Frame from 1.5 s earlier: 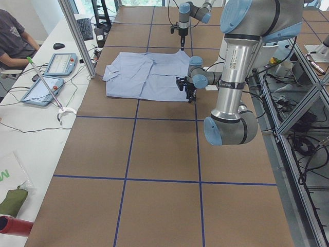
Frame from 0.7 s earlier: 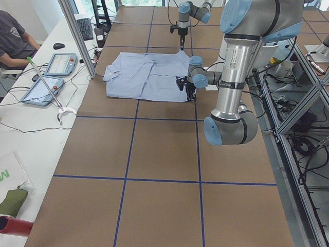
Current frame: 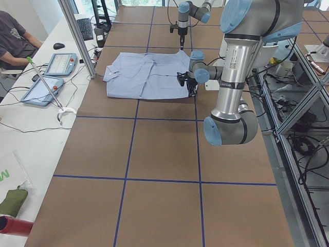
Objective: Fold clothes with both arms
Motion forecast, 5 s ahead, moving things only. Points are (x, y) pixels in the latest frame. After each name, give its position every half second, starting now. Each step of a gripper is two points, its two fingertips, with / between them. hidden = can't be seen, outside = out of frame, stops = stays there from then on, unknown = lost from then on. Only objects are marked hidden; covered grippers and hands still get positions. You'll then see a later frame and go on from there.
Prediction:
robot's left gripper: (190, 97)/(190, 97) (193, 89)/(193, 89) (195, 89)/(195, 89) (195, 88)/(195, 88) (193, 90)/(193, 90) (193, 91)/(192, 91) stops
robot's right gripper: (182, 50)/(182, 50) (185, 48)/(185, 48) (186, 43)/(186, 43) (186, 43)/(186, 43) (185, 42)/(186, 42) (184, 42)/(185, 42) (184, 42)/(184, 42) (183, 42)/(183, 42) stops

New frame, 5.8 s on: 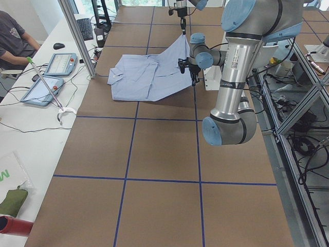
light blue shirt: (154, 74) (159, 73) (161, 73) (157, 75) (152, 77) (150, 77) (149, 77) stops
robot's left gripper: (194, 85)/(194, 85) (202, 79)/(201, 79) (207, 78)/(207, 78) (193, 76)/(193, 75) (169, 82)/(169, 82) (155, 87)/(155, 87) (147, 87)/(147, 87) (140, 93)/(140, 92) (137, 92)/(137, 92) (136, 92)/(136, 92) (135, 96)/(135, 95)
robot's right gripper: (185, 35)/(185, 35) (192, 34)/(192, 34) (196, 31)/(196, 31) (181, 32)/(181, 32) (166, 37)/(166, 37) (154, 41)/(154, 41) (147, 41)/(147, 41) (143, 43)/(143, 43) (140, 45)/(140, 45) stops

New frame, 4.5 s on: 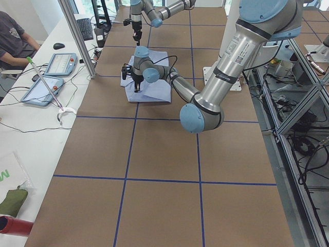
light blue shirt: (148, 77) (147, 77) (147, 77) (147, 78) (147, 78) (147, 78) (147, 78) (147, 78) (147, 78) (152, 75) (161, 70)
robot's left gripper: (136, 92)/(136, 92) (135, 96)/(135, 96) (135, 96)/(134, 93) (132, 96)/(132, 86) (133, 91)/(133, 81) (134, 91)/(133, 80) stops
robot's right gripper: (139, 46)/(139, 46) (138, 46)/(138, 46) (137, 47)/(138, 46) (137, 47)/(140, 44) (150, 50)/(153, 46) (159, 55)/(161, 50) (161, 55)/(162, 51) (161, 55)/(163, 52) (162, 55)/(163, 53) (166, 51)/(166, 51) (183, 43)/(183, 43)

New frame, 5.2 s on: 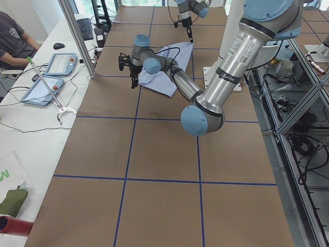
light blue shirt: (165, 68) (169, 68) (173, 67) stops
robot's left gripper: (133, 88)/(132, 78) (135, 87)/(134, 76) (159, 84)/(157, 73) (180, 83)/(176, 74) (184, 89)/(179, 81) (181, 92)/(176, 84) (179, 93)/(175, 86) (179, 93)/(175, 87) (178, 92)/(175, 88) (177, 90)/(177, 90) (175, 89)/(175, 89)
robot's right gripper: (192, 43)/(192, 43) (203, 41)/(203, 41) (188, 38)/(189, 36) (172, 30)/(174, 30) (170, 29)/(172, 29) stops

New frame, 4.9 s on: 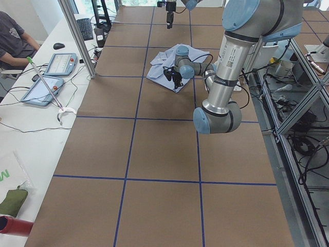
light blue shirt: (176, 67) (171, 68) (165, 69) (160, 69) (156, 71) (153, 72) stops
robot's left gripper: (176, 89)/(176, 89) (162, 87)/(162, 87) (143, 84)/(143, 84) (128, 78)/(128, 78) (120, 76)/(120, 76) (119, 75)/(119, 73) (122, 79)/(121, 67) (133, 84)/(132, 72) (140, 87)/(139, 76) stops
robot's right gripper: (169, 29)/(171, 29) (168, 28)/(170, 27) (166, 26)/(168, 25) (166, 25)/(168, 25) (166, 26)/(168, 25) (164, 27)/(166, 27) (163, 36)/(164, 33) (157, 50)/(158, 45) (153, 64)/(153, 56) (153, 70)/(153, 62) (154, 69)/(153, 61)

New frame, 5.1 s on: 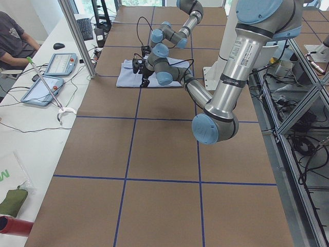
robot's left gripper: (141, 86)/(140, 75) (141, 86)/(140, 75) (141, 86)/(140, 74) (141, 84)/(139, 73) (140, 83)/(139, 71) (140, 80)/(139, 68) (145, 82)/(144, 70) (166, 82)/(164, 71) (182, 84)/(179, 74) (187, 86)/(184, 77) (187, 86)/(184, 78)
robot's right gripper: (154, 69)/(153, 60) (155, 67)/(154, 59) (156, 67)/(154, 59) (153, 64)/(152, 55) (152, 57)/(150, 48) (153, 50)/(150, 42) (158, 48)/(156, 41) (163, 43)/(162, 37) (166, 40)/(165, 35) stops

